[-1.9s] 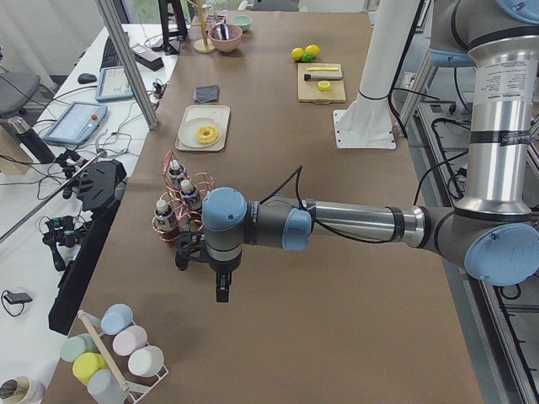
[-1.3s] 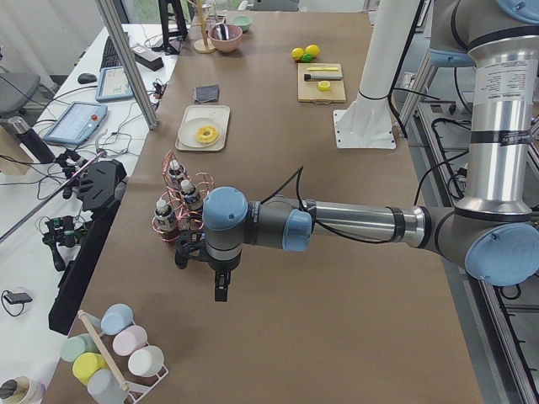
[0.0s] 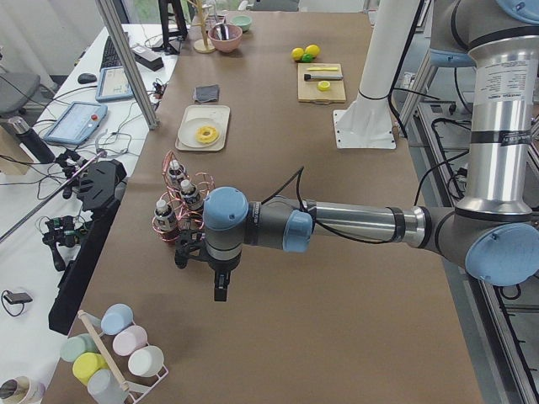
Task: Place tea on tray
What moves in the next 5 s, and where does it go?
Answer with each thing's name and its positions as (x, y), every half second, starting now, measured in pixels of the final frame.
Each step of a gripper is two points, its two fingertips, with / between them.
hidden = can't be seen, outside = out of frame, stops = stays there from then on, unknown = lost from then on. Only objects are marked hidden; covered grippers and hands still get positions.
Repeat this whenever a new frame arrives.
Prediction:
robot's left gripper: (221, 296)/(225, 264) (220, 295)/(224, 263) (220, 292)/(224, 261) (220, 289)/(225, 258) (219, 287)/(224, 257) (220, 259)/(226, 232) (215, 196)/(226, 174) (209, 181)/(215, 159) (206, 179)/(212, 160) (195, 185)/(204, 168) (190, 189)/(199, 171)

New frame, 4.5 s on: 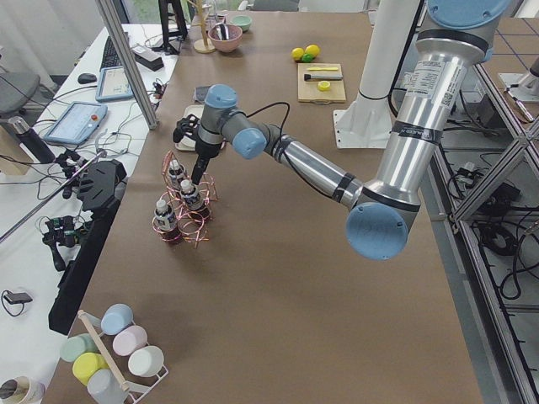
tea bottle with white cap: (194, 199) (194, 199) (194, 199) (194, 199) (194, 199) (194, 199) (193, 199) (193, 199) (192, 191) (190, 178) (200, 163)
robot's left gripper: (195, 185)/(204, 168) (190, 189)/(199, 172) (183, 192)/(191, 177) (181, 189)/(186, 179) (181, 189)/(186, 179) (182, 191)/(187, 181) (182, 191)/(186, 183) (180, 187)/(183, 180) (176, 178)/(179, 171) (176, 162)/(179, 155) (176, 148)/(179, 141)

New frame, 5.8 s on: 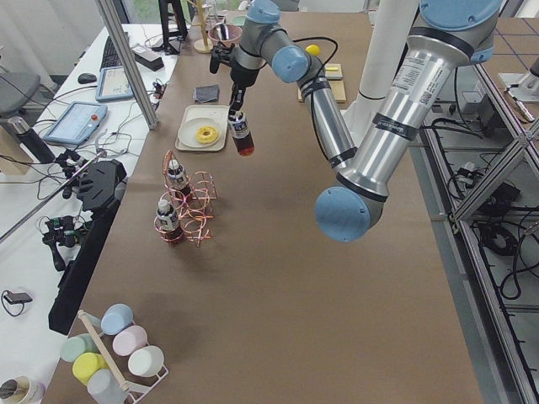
tea bottle with white cap: (241, 134) (252, 118) (259, 112) (265, 110) (270, 108) (270, 109) (270, 111) (270, 112) hidden hidden hidden
robot's left gripper: (230, 116)/(231, 109) (247, 98)/(247, 92) (255, 89)/(255, 84) (264, 88)/(263, 83) (267, 93)/(267, 89) (267, 98)/(266, 92) (269, 95)/(268, 82) (256, 101)/(257, 87) (236, 131)/(237, 115) (223, 164)/(223, 147) (218, 218)/(224, 196)
robot's right gripper: (251, 5)/outside (251, 8)/(249, 1) (250, 9)/(248, 3) (249, 10)/(248, 4) (249, 11)/(248, 4) (249, 11)/(248, 4) (248, 10)/(247, 4) (245, 16)/(245, 12) (244, 25)/(244, 21) (241, 44)/(243, 38) (247, 57)/(250, 51)

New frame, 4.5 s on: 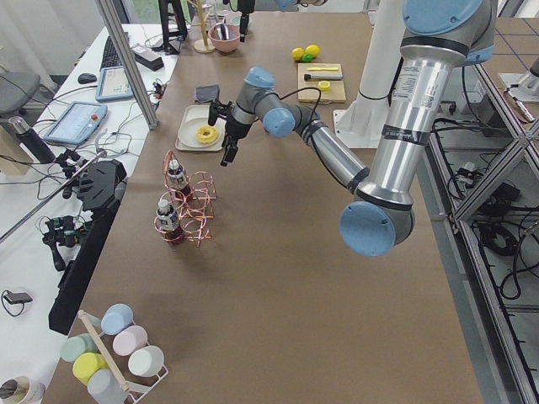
tea bottle with white cap: hidden hidden (270, 112) (270, 112) (270, 112) (270, 112) (270, 112) (270, 112) (270, 112) (258, 104) (241, 94)
robot's left gripper: (222, 165)/(223, 148) (218, 219)/(224, 197) (216, 250)/(225, 224) (222, 267)/(230, 239) (224, 270)/(231, 242) (226, 264)/(232, 236) (226, 264)/(232, 235) stops
robot's right gripper: (241, 44)/(243, 38) (248, 58)/(250, 51) (258, 74)/(260, 66) (269, 88)/(272, 77) (272, 96)/(274, 84) (270, 98)/(272, 88) (270, 98)/(271, 90) (270, 98)/(271, 90) (270, 97)/(271, 93) (265, 91)/(266, 87) (250, 76)/(252, 73)

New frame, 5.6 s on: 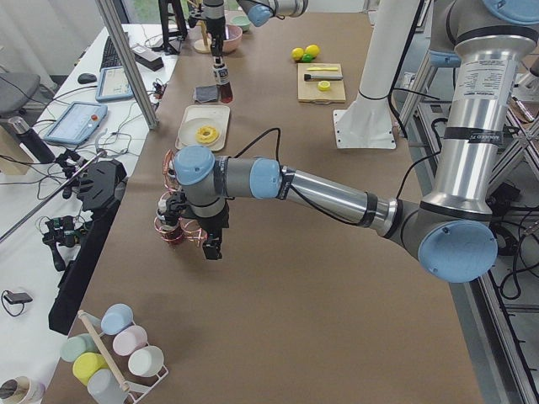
tea bottle with white cap: (222, 82) (212, 88) (202, 94) stops
robot's left gripper: (218, 256)/(225, 229) (210, 254)/(218, 227) (202, 253)/(210, 225) (199, 253)/(208, 226) (198, 252)/(207, 225) (195, 250)/(204, 223) (194, 249)/(203, 222) (194, 251)/(204, 223) (196, 253)/(204, 226) (201, 267)/(207, 238) (215, 288)/(219, 257)
robot's right gripper: (215, 66)/(217, 62) (200, 72)/(202, 68) (197, 78)/(199, 74) (199, 82)/(200, 79) (199, 83)/(200, 78) (196, 77)/(200, 67) (213, 55)/(217, 45) (230, 32)/(231, 22) (248, 16)/(246, 5) (257, 6)/outside (261, 8)/(259, 1)

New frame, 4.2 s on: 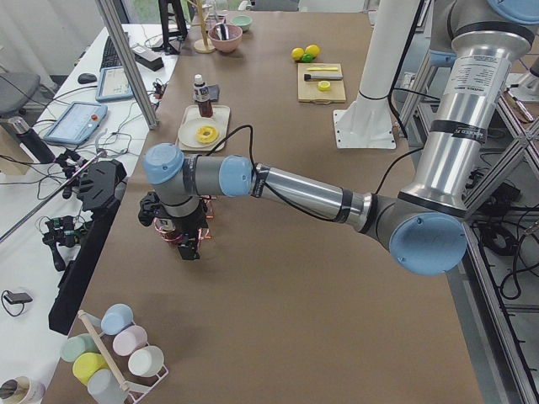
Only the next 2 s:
robot's left gripper: (197, 258)/(205, 230) (207, 277)/(212, 247) (220, 296)/(222, 265) stops

